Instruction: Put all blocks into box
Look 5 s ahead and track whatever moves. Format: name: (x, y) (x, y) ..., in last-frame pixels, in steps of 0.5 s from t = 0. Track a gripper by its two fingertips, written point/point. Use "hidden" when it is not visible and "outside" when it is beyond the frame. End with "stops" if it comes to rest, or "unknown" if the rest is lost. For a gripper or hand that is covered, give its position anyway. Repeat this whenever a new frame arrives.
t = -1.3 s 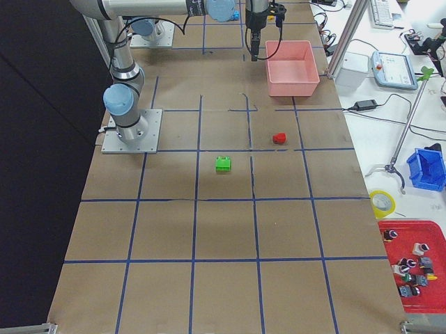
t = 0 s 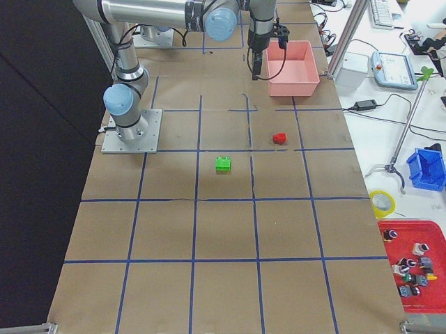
green block: (223, 164) (223, 164) (223, 164) (223, 164) (223, 164) (223, 164) (223, 164) (224, 164) (228, 159) (239, 143) (250, 127)
blue block: hidden hidden hidden (231, 15) (231, 15) (231, 15) (231, 11) (231, 7) (231, 5) hidden hidden
robot's left gripper: outside outside (235, 4)/(237, 11) (236, 10)/(238, 17) (235, 13)/(237, 20) (234, 14)/(236, 21) (234, 18)/(234, 20) (234, 18)/(234, 19) (238, 5)/(238, 7) outside outside
robot's right gripper: (255, 66)/(255, 81) (248, 101)/(248, 118) (238, 130)/(238, 148) (232, 143)/(231, 160) (227, 151)/(227, 169) (226, 154)/(225, 171) (224, 155)/(223, 172) (222, 157)/(221, 172) (223, 160)/(223, 171) (232, 155)/(232, 166) (242, 132)/(243, 144)

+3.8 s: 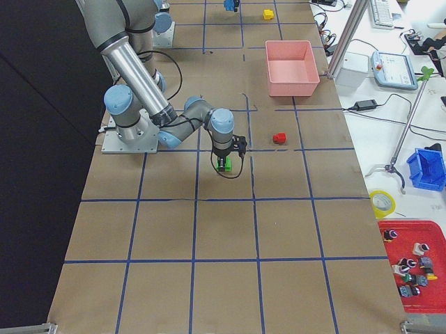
green block: (224, 164) (235, 148) (246, 133) (258, 117) (264, 92) (270, 71) (276, 60) (282, 49) (292, 37) (293, 51) (289, 79)
blue block: (231, 5) hidden hidden hidden hidden (287, 37) (290, 49) (293, 60) stops
robot's left gripper: (236, 12)/(236, 14) outside outside (286, 2)/(286, 3) (292, 31)/(293, 32) (290, 42)/(290, 44) (291, 42)/(293, 46) (293, 33)/(298, 42) (294, 5)/(298, 13) outside outside
robot's right gripper: (222, 159)/(221, 171) (230, 159)/(229, 170) (237, 141)/(237, 153) (253, 114)/(256, 125) (261, 88)/(266, 99) (266, 65)/(270, 77) (275, 50)/(280, 61) (278, 46)/(282, 57) (288, 34)/(293, 44) (293, 31)/(299, 41) (295, 31)/(304, 44)

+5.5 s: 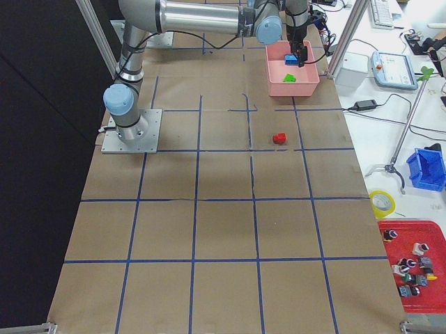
red block: (279, 138) (279, 138) (279, 138) (279, 138) (279, 138) (279, 138) (279, 138) (269, 126) (259, 113) (273, 83) (288, 54)
robot's left gripper: outside outside outside (273, 7)/(260, 9) (273, 11)/(260, 13) (273, 14)/(260, 16) (273, 16)/(260, 18) (271, 17)/(262, 18) (273, 14)/(265, 15) outside/(271, 1) outside
robot's right gripper: (294, 54)/(301, 67) (287, 91)/(291, 106) (281, 119)/(281, 134) (282, 130)/(283, 145) (284, 131)/(285, 146) (282, 133)/(283, 147) (279, 138)/(279, 144) (276, 133)/(276, 139) (260, 115)/(259, 121) (263, 76)/(264, 82) (288, 52)/(290, 58)

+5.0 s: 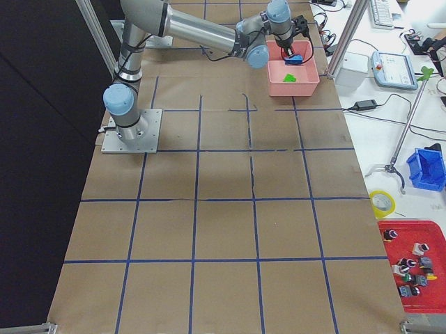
red block: (288, 54) (296, 71) hidden hidden hidden hidden hidden hidden hidden hidden hidden
yellow block: hidden hidden hidden hidden hidden (286, 56) (283, 67) stops
robot's left gripper: outside outside (283, 6)/(284, 11) (282, 28)/(286, 32) (285, 44)/(290, 49) (284, 51)/(289, 57) (285, 36)/(291, 45) (269, 9)/(272, 18) outside/(245, 2) outside outside
robot's right gripper: (288, 52)/(290, 58) (297, 46)/(301, 52) (295, 40)/(304, 54) (291, 46)/(300, 60) (268, 52)/(275, 65) (234, 51)/(237, 65) (226, 54)/(228, 68) (230, 50)/(232, 64) stops

